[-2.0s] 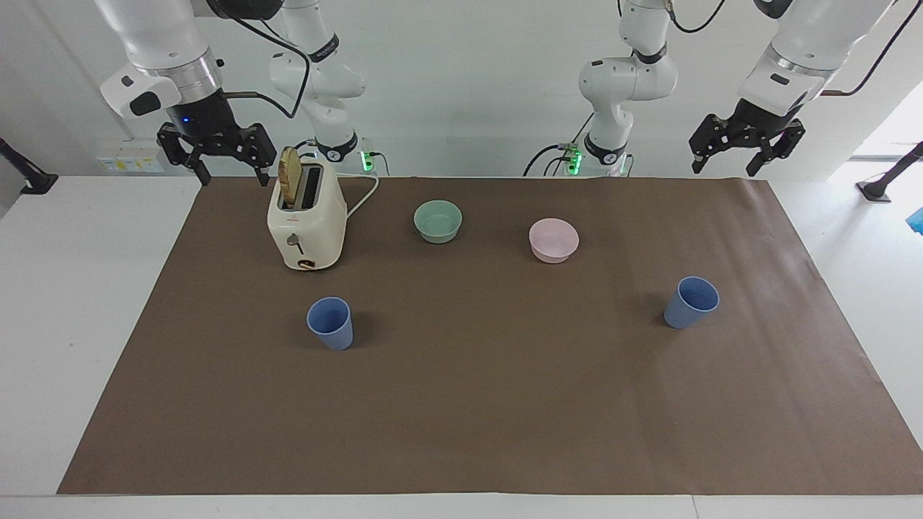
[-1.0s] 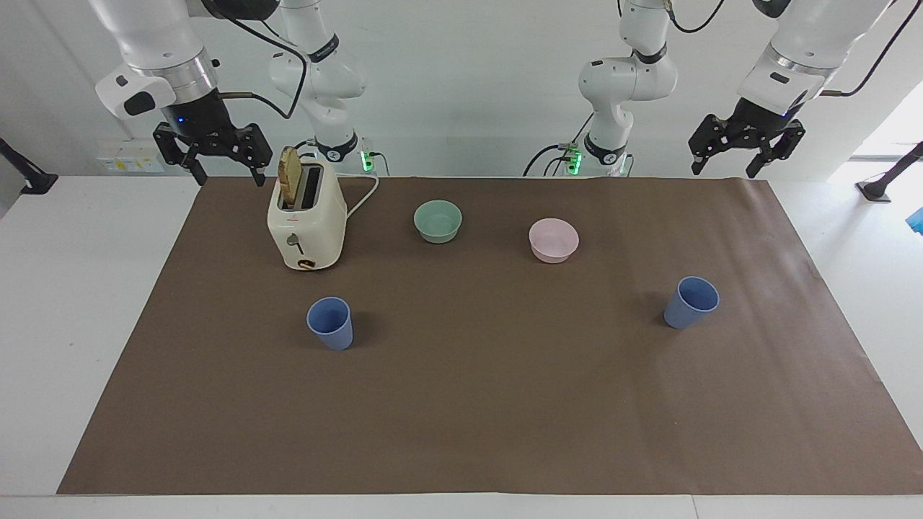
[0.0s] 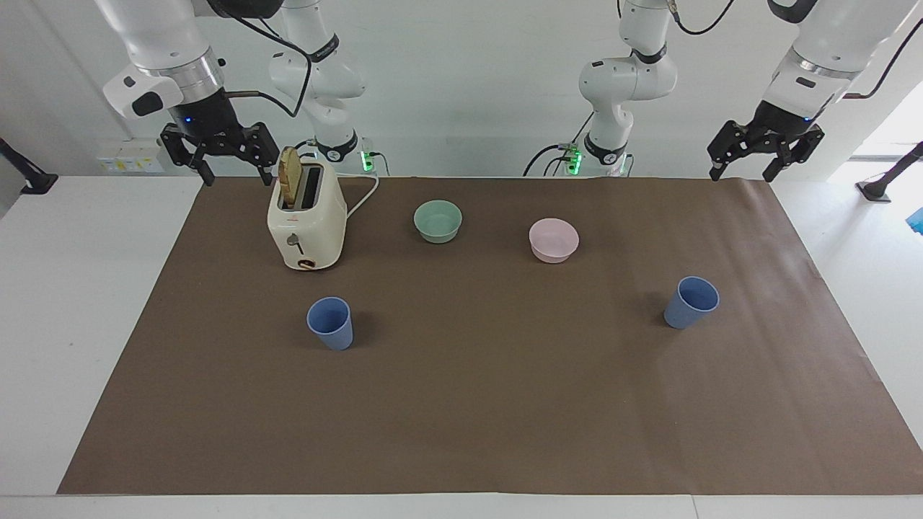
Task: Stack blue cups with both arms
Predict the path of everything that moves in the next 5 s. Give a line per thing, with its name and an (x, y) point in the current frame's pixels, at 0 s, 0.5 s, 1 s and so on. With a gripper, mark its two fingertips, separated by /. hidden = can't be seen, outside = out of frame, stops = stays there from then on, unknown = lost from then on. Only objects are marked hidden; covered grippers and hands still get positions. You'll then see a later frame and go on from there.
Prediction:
blue cup: (691, 301) (691, 301) (691, 301) (691, 301) (691, 301) (695, 303) (652, 291) (552, 295) (521, 300) (507, 304) (505, 306)
robot's left gripper: (716, 177)/(766, 177) (743, 226)/(789, 223) (741, 266)/(781, 260) (703, 293)/(738, 283) (700, 294)/(722, 287) (717, 296)/(719, 296) (667, 281)/(668, 281) (562, 288)/(563, 287) (524, 297)/(526, 296) stops

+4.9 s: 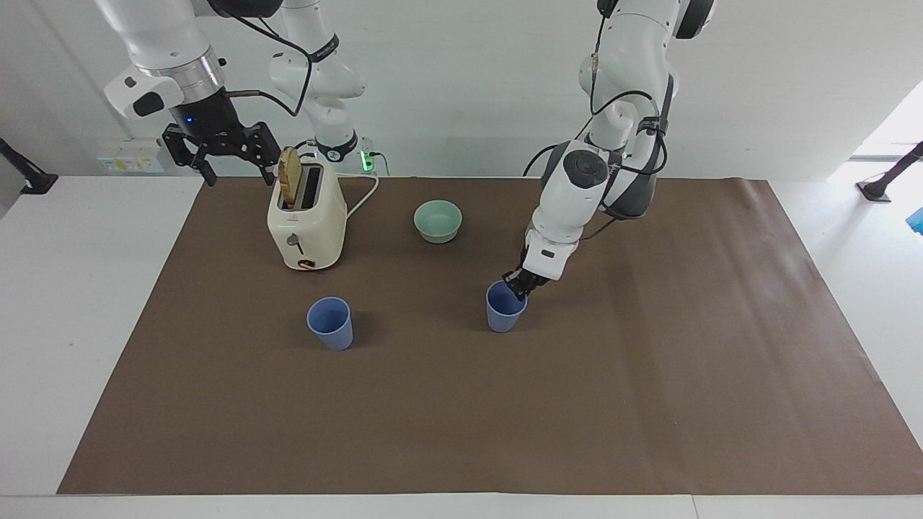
blue cup: (330, 323) (330, 323) (330, 323) (330, 323) (330, 323) (330, 323) (330, 323) (330, 323) (333, 322) (346, 313) (397, 284)
robot's left gripper: (520, 300)/(522, 299) (516, 305)/(541, 296) (571, 296)/(611, 288) (642, 251)/(688, 254) (680, 214)/(729, 217) (694, 193)/(744, 195) (691, 180)/(741, 183) (692, 180)/(743, 182) (697, 175)/(749, 178) stops
robot's right gripper: (215, 182)/(268, 182) (215, 182)/(268, 182) (215, 183)/(269, 182) (233, 216)/(284, 213) (250, 265)/(298, 263) (264, 303)/(309, 301) (279, 317)/(322, 314) (296, 323)/(334, 321) (315, 325)/(320, 324) (324, 315)/(325, 314) (366, 272)/(368, 272)

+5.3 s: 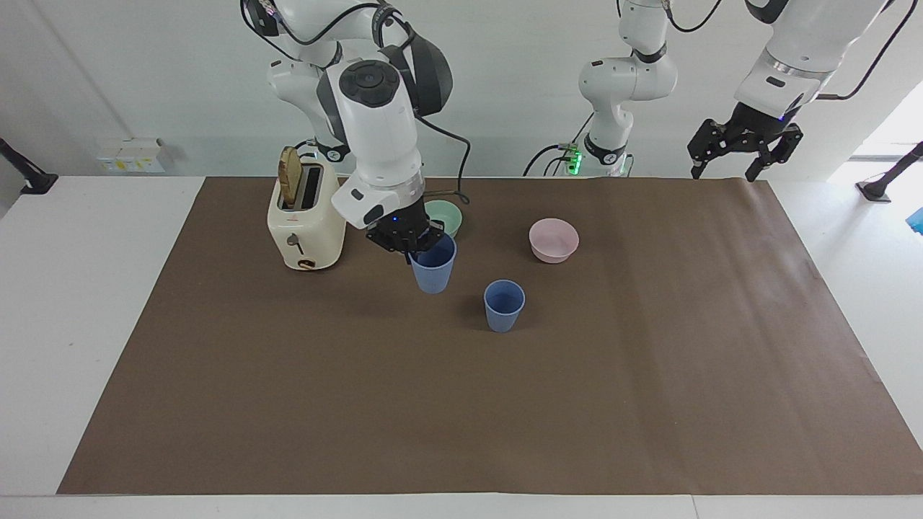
blue cup: (433, 264) (475, 269) (498, 274) (507, 280) (510, 284) (513, 285) (505, 284) (503, 287) (503, 293) stops
robot's right gripper: (412, 261)/(414, 261) (458, 267)/(460, 267) (478, 276)/(480, 276) (483, 280)/(485, 279) (493, 286)/(495, 286) (492, 287)/(494, 287) (484, 285)/(485, 285) (483, 287)/(485, 287) (482, 290)/(484, 290) (474, 291)/(490, 291) (451, 295)/(483, 294)

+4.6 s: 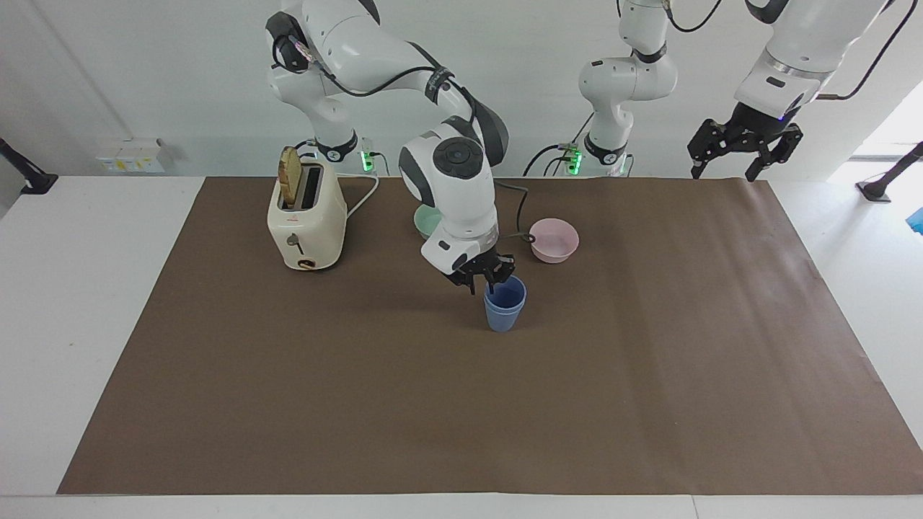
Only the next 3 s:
robot's right gripper: (473, 292)/(490, 291) (423, 294)/(465, 294) (315, 274)/(364, 275) (246, 244)/(297, 248) (201, 233)/(253, 237) (192, 212)/(244, 218) (190, 214)/(244, 217)

